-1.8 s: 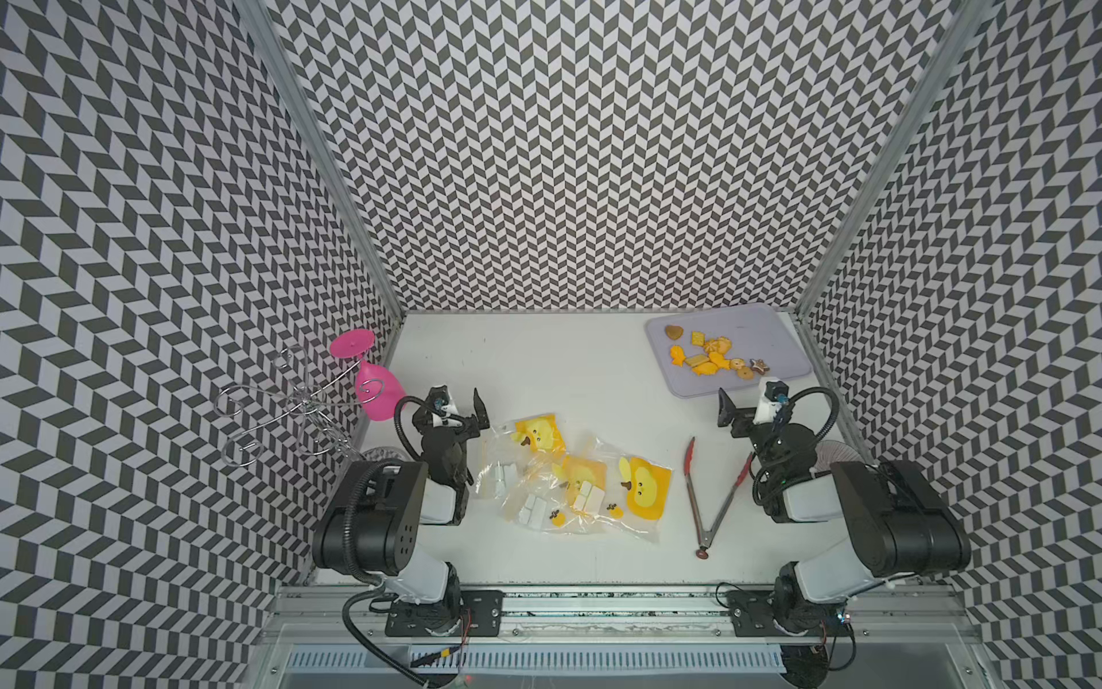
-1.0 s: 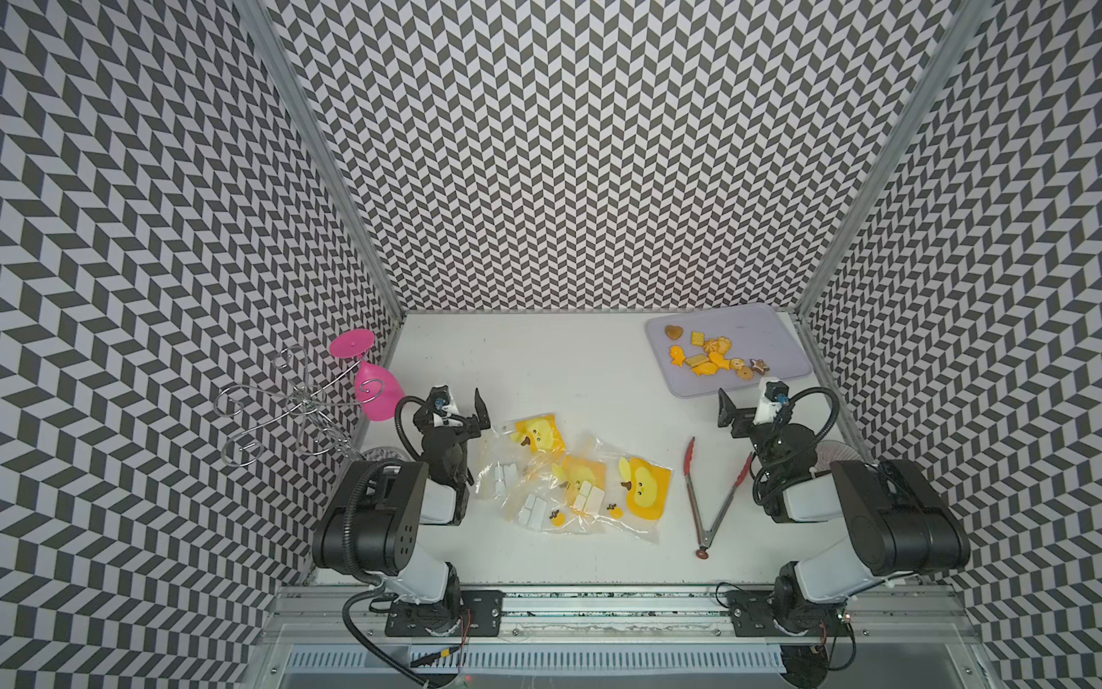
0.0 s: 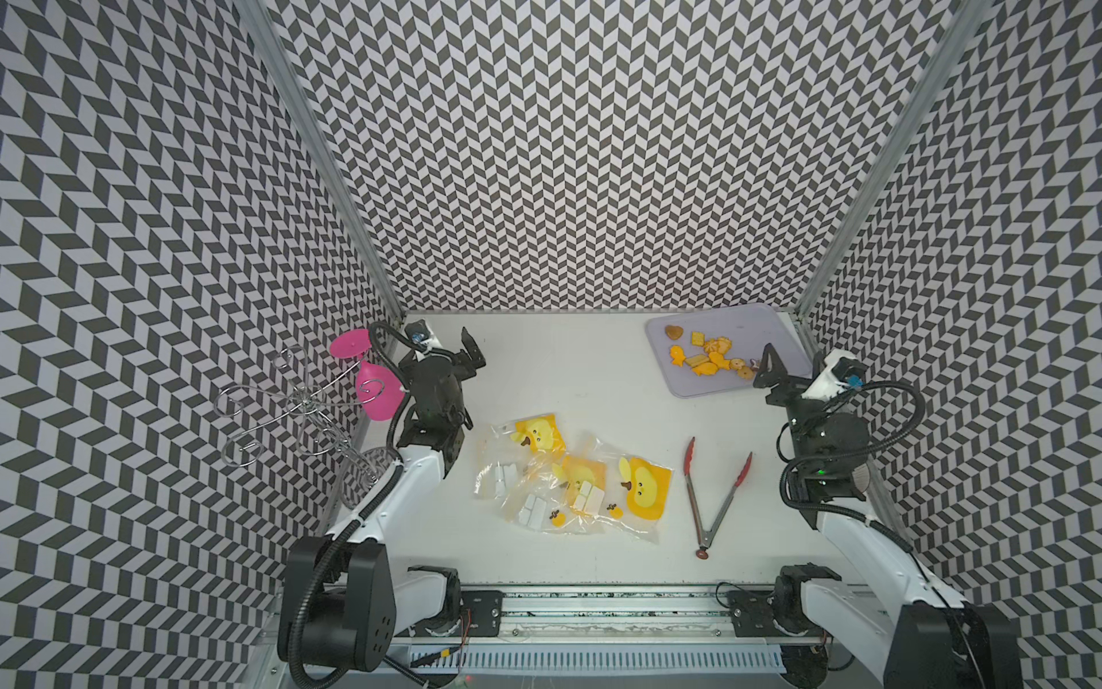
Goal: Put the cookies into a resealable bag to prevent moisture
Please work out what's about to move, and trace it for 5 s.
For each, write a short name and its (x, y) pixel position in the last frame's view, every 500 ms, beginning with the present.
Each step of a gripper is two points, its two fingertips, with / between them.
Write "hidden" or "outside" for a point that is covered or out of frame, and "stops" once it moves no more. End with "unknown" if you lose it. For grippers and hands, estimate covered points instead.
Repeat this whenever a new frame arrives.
clear resealable bag with yellow print: (620, 484) (620, 484) (620, 484) (620, 484) (620, 484) (623, 479) (627, 468) (626, 456) (621, 445) stops
robot's left gripper: (417, 348)/(462, 331) (437, 372)/(475, 350) (472, 381)/(512, 367) (476, 388)/(515, 374) (478, 395)/(517, 381) (479, 395)/(517, 382) (478, 395)/(516, 382) (493, 374)/(527, 364) (512, 380)/(537, 371) (517, 393)/(543, 385) (536, 396)/(561, 391)
robot's right gripper: (770, 346)/(814, 355) (736, 355)/(764, 370) (634, 424)/(663, 423) (611, 491)/(639, 476) (599, 529)/(628, 498) (606, 526)/(627, 504) (619, 511)/(619, 510) (629, 466)/(629, 465) (634, 445)/(635, 444) (625, 444)/(654, 437) (645, 437)/(668, 444)

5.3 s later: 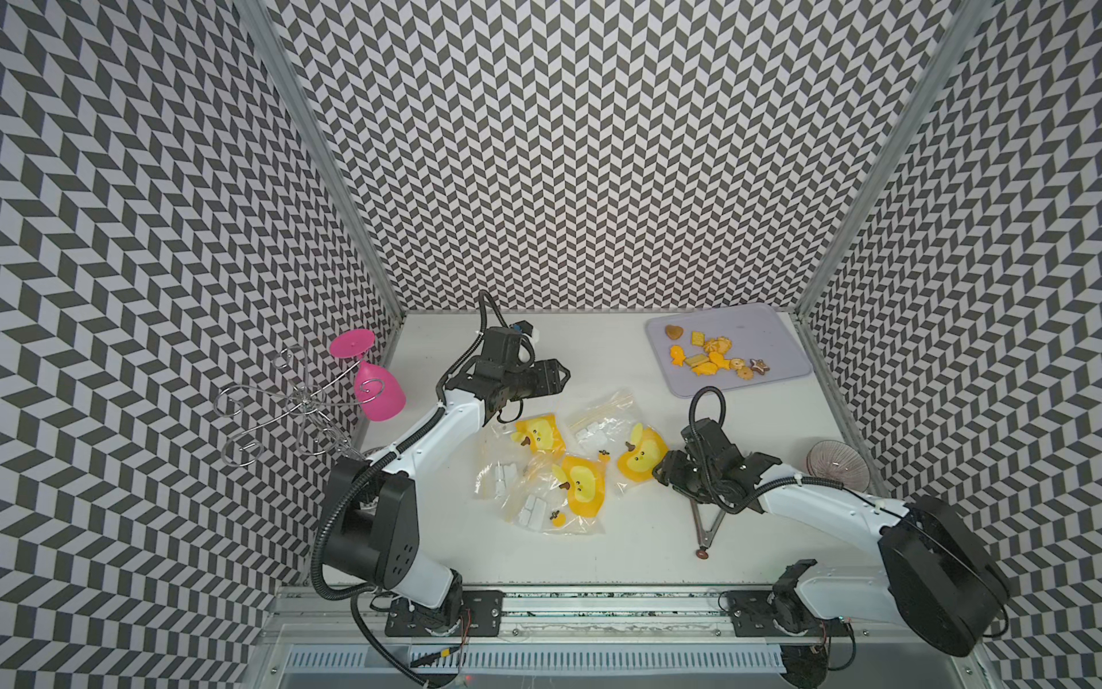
clear resealable bag with yellow print: (618, 438) (617, 433) (616, 429) (628, 409) (632, 399) stops
robot's left gripper: (545, 379)/(569, 375) (547, 376)/(571, 372) (545, 376)/(569, 372) (550, 369)/(568, 364) (561, 376)/(574, 374) (569, 386)/(578, 385) (574, 389)/(583, 389) (581, 391)/(590, 391) (587, 393)/(602, 392) (598, 403)/(607, 401) (602, 399)/(608, 398)
robot's right gripper: (653, 473)/(673, 484) (646, 467)/(660, 481) (650, 453)/(653, 456) (674, 422)/(674, 423) (673, 405)/(674, 406) stops

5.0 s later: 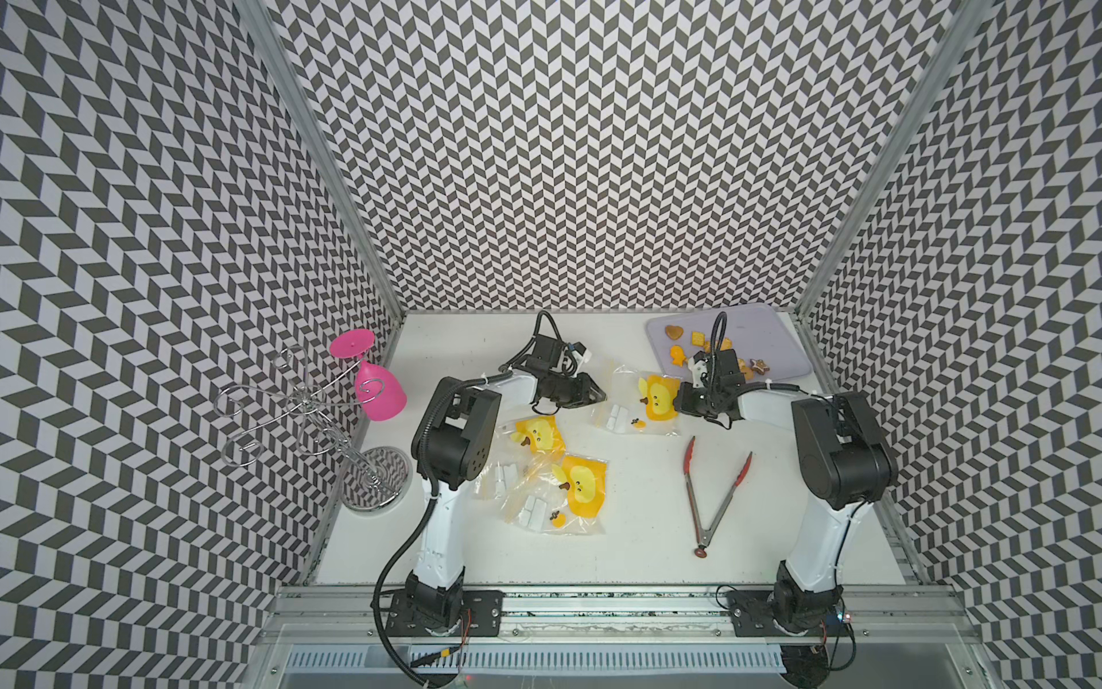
clear resealable bag with yellow print: (637, 400) (639, 398) (634, 390) (575, 330) (495, 311) (458, 337) (474, 362) (469, 368) (476, 369) (483, 367) (499, 366)
lavender tray: (728, 350) (728, 350) (728, 350) (728, 350) (728, 350) (727, 350) (724, 350) (683, 363) (646, 375) (636, 377) (635, 377)
brown star cookie: (759, 367) (759, 367) (759, 367) hidden hidden hidden hidden hidden hidden (665, 401) (665, 401)
round golden cookie: (746, 372) (746, 372) hidden hidden hidden hidden hidden hidden (649, 407) stops
brown heart cookie: (673, 332) (673, 332) (673, 332) (673, 332) (673, 332) (672, 332) (670, 332) hidden hidden (587, 355) (587, 355)
pile of yellow cookies: (706, 355) (706, 355) (706, 355) (706, 355) (706, 355) (705, 355) (701, 355) (661, 369) (623, 380) (614, 382) (613, 382)
robot's left gripper: (602, 399)/(608, 398) (606, 394)/(609, 393) (607, 392)/(607, 392) (567, 313)/(567, 313) (452, 314)/(453, 314) (489, 335)/(490, 335) (497, 346)/(497, 346) (476, 347)/(476, 347) (486, 346)/(487, 346) (492, 347)/(493, 347) (523, 350)/(523, 350)
robot's right gripper: (676, 402)/(676, 402) (676, 402)/(677, 403) (674, 403)/(675, 403) (682, 374)/(689, 376) (688, 381)/(689, 381) (677, 383)/(678, 383) (663, 371)/(664, 371) (620, 385)/(621, 385) (571, 398)/(572, 398) (564, 381)/(565, 381) (658, 402)/(675, 405)

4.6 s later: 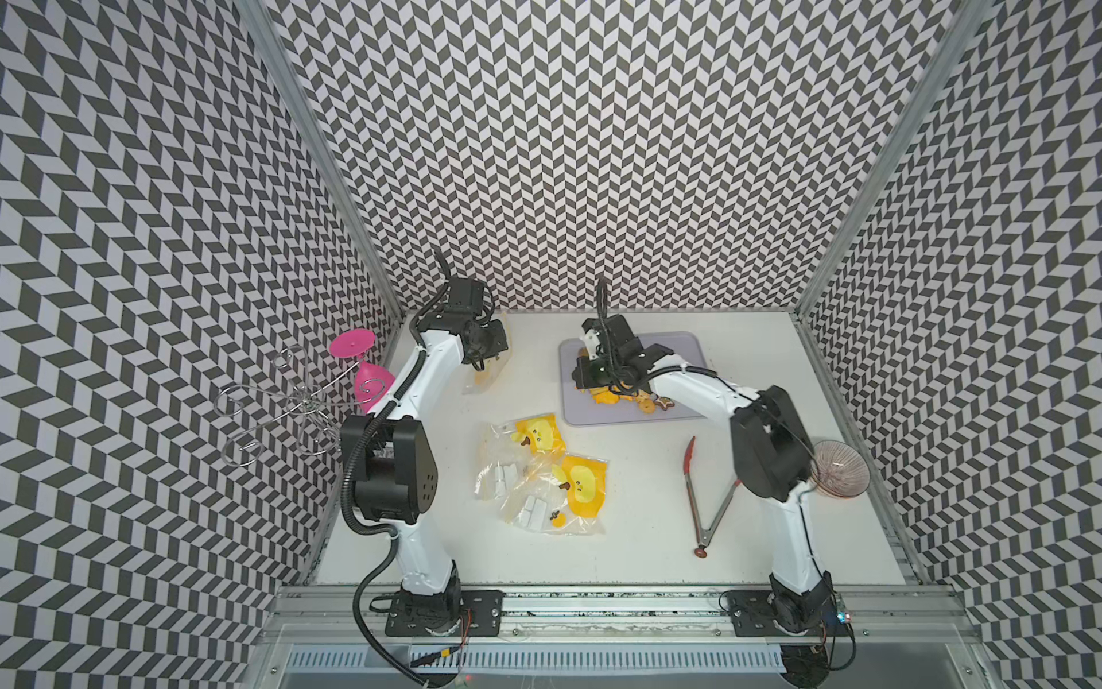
clear resealable bag with yellow print: (484, 367) (503, 366) (522, 365) (522, 365) (522, 365) (520, 364) (517, 361) (511, 346) (515, 372) (519, 373) (527, 373)
red-tipped metal tongs: (711, 496) (711, 496) (711, 496) (710, 494) (710, 491) (714, 469) (721, 433) (714, 408) (697, 407) (684, 409) (680, 413)
robot's left gripper: (495, 347)/(496, 346) (526, 351)/(527, 351) (533, 349)/(533, 349) (533, 350)/(534, 350) (533, 351)/(534, 351) (534, 352)/(535, 351) (530, 349)/(531, 348) (470, 324)/(471, 324) (510, 347)/(511, 347) (542, 361)/(542, 361) (550, 357)/(551, 357)
robot's right gripper: (575, 374)/(575, 374) (667, 428)/(697, 434) (683, 489)/(727, 506) (687, 502)/(725, 517) (688, 495)/(721, 507) (710, 474)/(738, 488) (716, 433)/(744, 443) (703, 405)/(730, 410) (687, 412)/(712, 412) (678, 415)/(703, 416) (672, 417)/(698, 417)

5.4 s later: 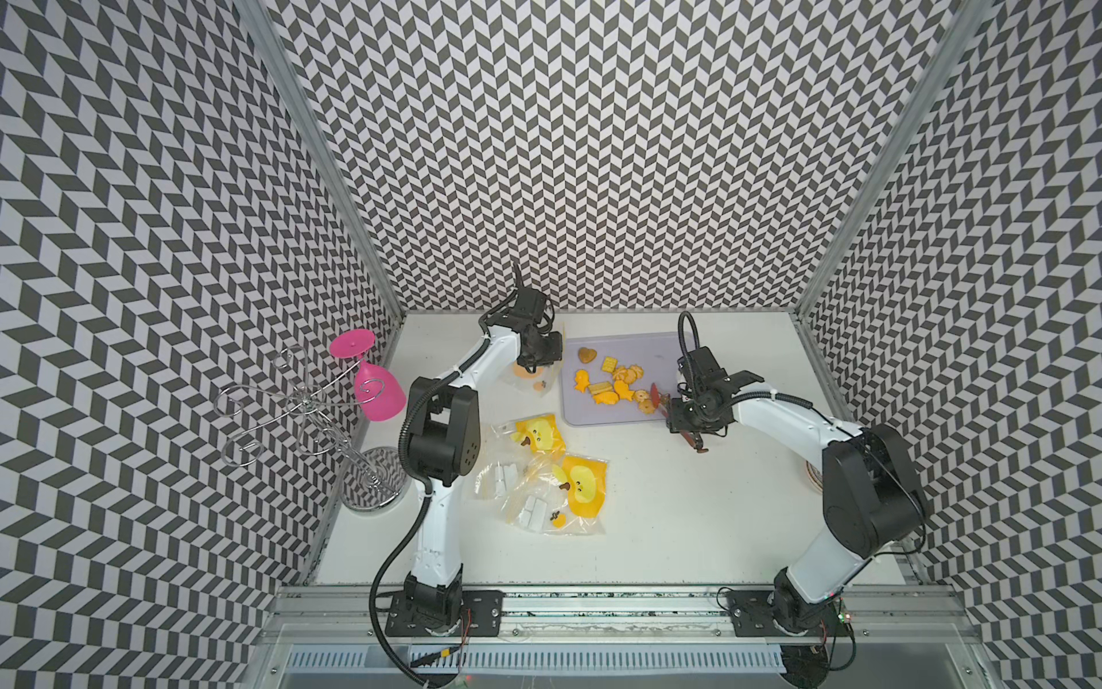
red-tipped metal tongs: (678, 417) (678, 422) (682, 422) (686, 412) (688, 409) (689, 401) (661, 379) (639, 368) (625, 367) (621, 374) (619, 381)
brown star cookie: (665, 401) (665, 401) (665, 401) (665, 396) (664, 390) (662, 377) (630, 351) (607, 340) (595, 342) (591, 351) (587, 365)
robot's right gripper: (669, 423)/(692, 423) (668, 429)/(691, 428) (671, 429)/(689, 428) (677, 417)/(693, 417) (682, 417)/(693, 417) (684, 406)/(693, 406) (656, 378)/(664, 379) (622, 371)/(629, 372) (612, 369)/(619, 369) (616, 375)/(623, 375) (613, 390)/(621, 388)

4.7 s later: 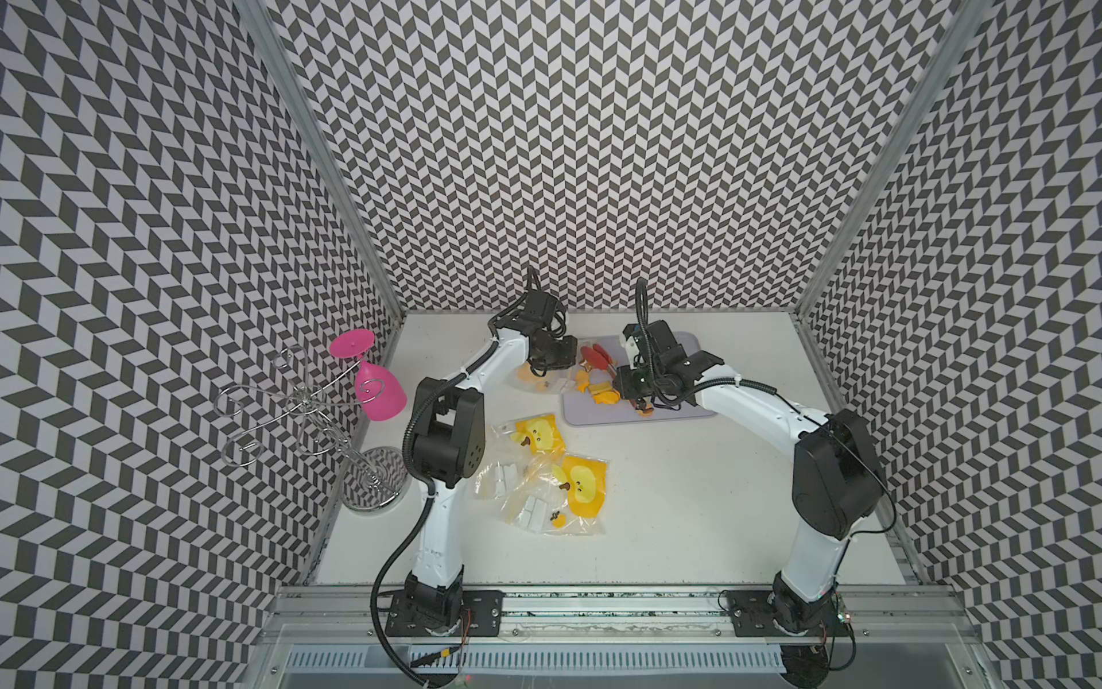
red-tipped metal tongs: (622, 379) (618, 382) (617, 380) (617, 378) (641, 392) (661, 410) (666, 420) (668, 420) (670, 418) (672, 416) (671, 409)
brown star cookie: (591, 357) (584, 369) (580, 371) (575, 373) (571, 373) stops
robot's right gripper: (614, 384)/(622, 383) (609, 392)/(617, 391) (604, 387)/(616, 387) (604, 386)/(618, 385) (630, 391)/(645, 389) (651, 416)/(673, 415) (653, 427)/(675, 425) (653, 436)/(675, 431) (654, 441)/(675, 436) (660, 434)/(677, 431) (660, 413)/(677, 410)

